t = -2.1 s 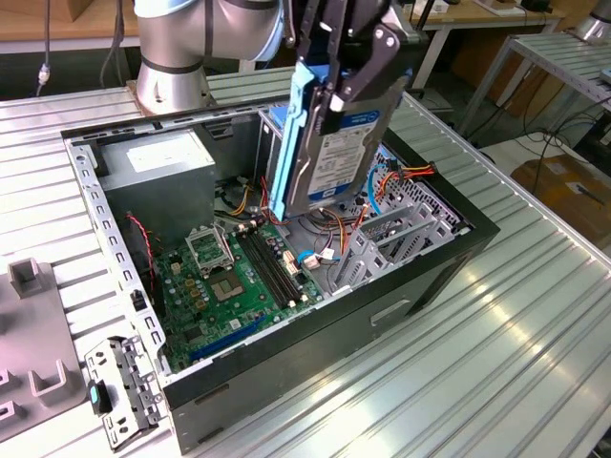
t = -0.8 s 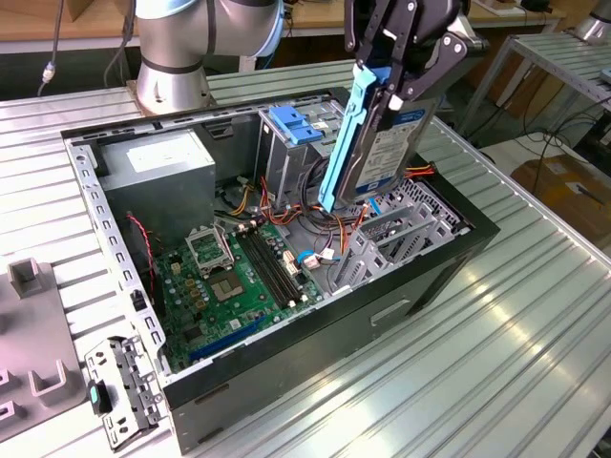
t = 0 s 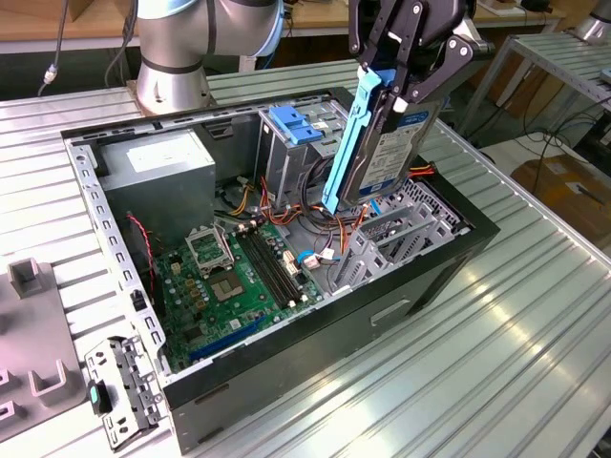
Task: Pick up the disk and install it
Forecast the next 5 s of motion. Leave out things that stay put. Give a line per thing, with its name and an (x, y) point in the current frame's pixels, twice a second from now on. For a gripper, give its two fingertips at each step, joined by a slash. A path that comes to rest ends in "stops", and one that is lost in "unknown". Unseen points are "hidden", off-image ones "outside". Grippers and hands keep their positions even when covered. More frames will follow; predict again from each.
hard disk in blue caddy: (384, 143) (384, 143) (384, 143) (389, 145) (393, 147) (398, 149) (403, 150) (406, 153) (410, 157) stops
gripper: (368, 111)/(387, 128) (368, 111)/(387, 128) (368, 112)/(387, 129) (371, 116)/(390, 133) (377, 118)/(395, 135) (388, 119)/(407, 135) (394, 120)/(412, 136) (397, 124)/(416, 140) (400, 127)/(419, 143) stops

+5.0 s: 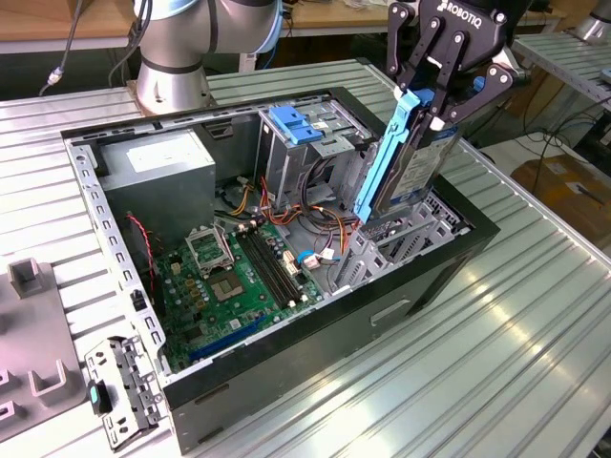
hard disk in blue caddy: (411, 157) (412, 160) (414, 163) (414, 168) (414, 173) (414, 177) (414, 177) (414, 179) (414, 179) (414, 179) (406, 196)
gripper: (402, 127)/(421, 143) (404, 128)/(423, 145) (406, 132)/(424, 148) (408, 136)/(427, 152) (408, 144)/(426, 160) (407, 150)/(425, 166) stops

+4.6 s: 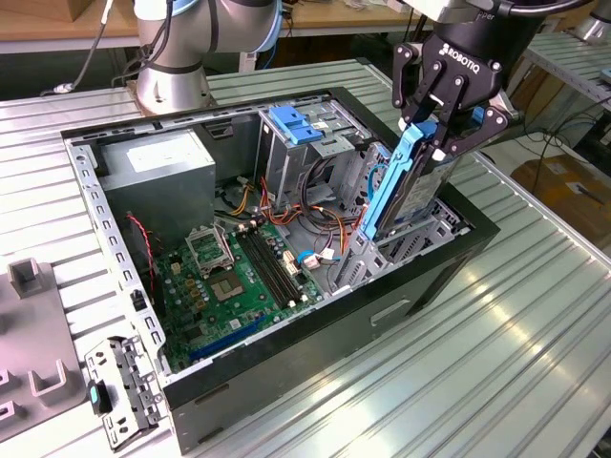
hard disk in blue caddy: (414, 179) (404, 200) (395, 220) (385, 240) (381, 248) stops
gripper: (406, 153)/(424, 169) (406, 153)/(424, 169) (400, 154)/(426, 178) (397, 162)/(421, 184) (399, 175)/(410, 186) (400, 188)/(401, 188) (396, 196)/(396, 196) stops

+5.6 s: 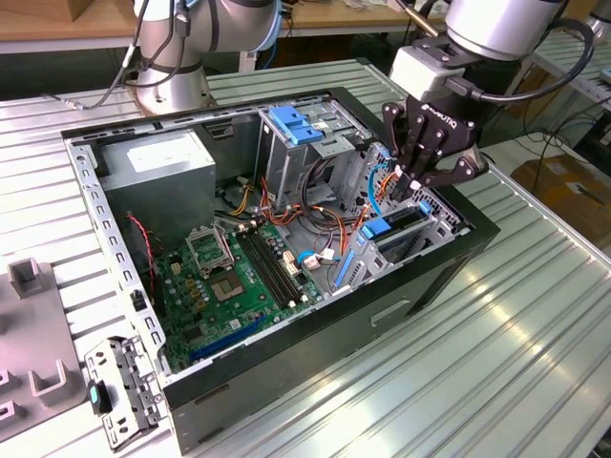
gripper: (402, 194)/(403, 195) (411, 191)/(412, 191) (422, 187)/(422, 187) (428, 184)/(428, 185) (430, 183)/(430, 184) (431, 178)/(432, 179) (433, 177)/(433, 177) (434, 176)/(434, 176) (434, 176)/(435, 177) (436, 174)/(441, 176) (437, 172)/(444, 175)

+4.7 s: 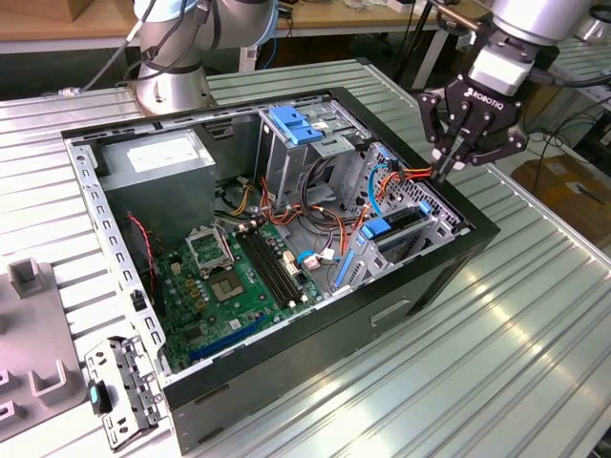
gripper: (437, 173)/(442, 176) (435, 171)/(446, 176) (435, 172)/(446, 177) (438, 170)/(449, 175) (439, 166)/(449, 171) (440, 164)/(451, 168) (440, 163)/(451, 168) (440, 163)/(451, 168) (440, 163)/(451, 168) (438, 163)/(453, 169) (434, 166)/(454, 171)

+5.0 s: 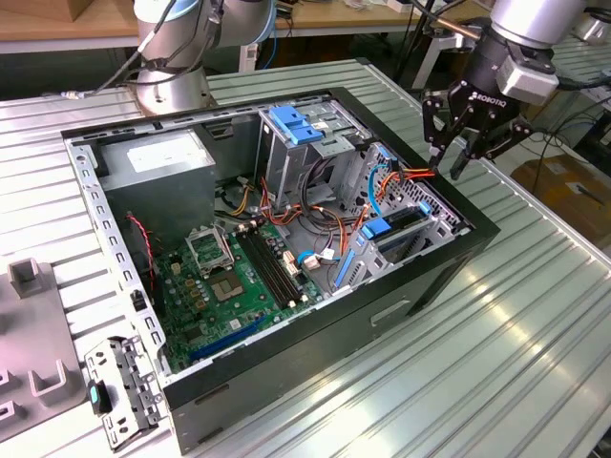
gripper: (434, 166)/(454, 171) (430, 165)/(450, 170) (430, 165)/(450, 170) (430, 165)/(450, 170) (430, 165)/(449, 170) (435, 167)/(444, 169) stops

